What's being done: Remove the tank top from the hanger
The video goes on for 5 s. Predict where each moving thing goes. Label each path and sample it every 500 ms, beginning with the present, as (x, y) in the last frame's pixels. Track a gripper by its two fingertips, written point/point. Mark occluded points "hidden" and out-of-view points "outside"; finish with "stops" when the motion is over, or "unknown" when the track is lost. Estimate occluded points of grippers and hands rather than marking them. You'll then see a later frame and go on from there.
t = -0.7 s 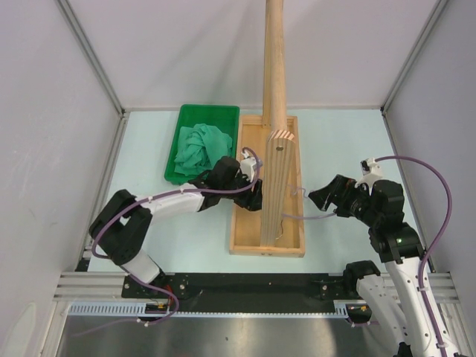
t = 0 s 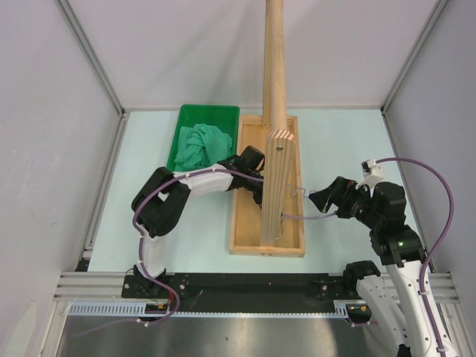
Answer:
purple plastic hanger: (289, 205) (289, 205) (290, 201) (298, 187) (299, 188) (300, 188) (303, 188) (312, 192) (325, 158) (331, 110) (311, 77)
robot's left gripper: (277, 207)/(282, 215) (285, 213)/(289, 221) (295, 212)/(295, 213) (298, 200)/(298, 201) (298, 199)/(299, 199) (298, 198)/(298, 199) (298, 198)/(298, 199) (280, 164)/(287, 168) (234, 157)/(245, 161) (224, 183)/(236, 188) (232, 192)/(243, 199)
robot's right gripper: (311, 195)/(331, 198) (311, 195)/(331, 198) (311, 196)/(332, 199) (326, 186)/(346, 193) (325, 185)/(335, 200) (317, 182)/(322, 189) (308, 185)/(308, 186) (315, 184)/(315, 184) (333, 151)/(333, 151) (360, 91)/(360, 92) (346, 40)/(346, 41)

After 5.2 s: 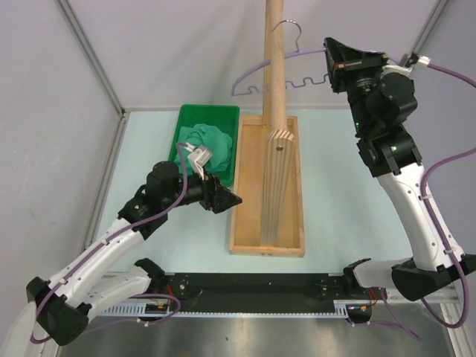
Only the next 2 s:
purple plastic hanger: (299, 69) (294, 74) (279, 80) (267, 84) (266, 84)
robot's right gripper: (330, 40)/(330, 41) (318, 47)/(318, 48) (316, 50)/(316, 53) (325, 74)/(327, 95) (310, 149)/(325, 157)

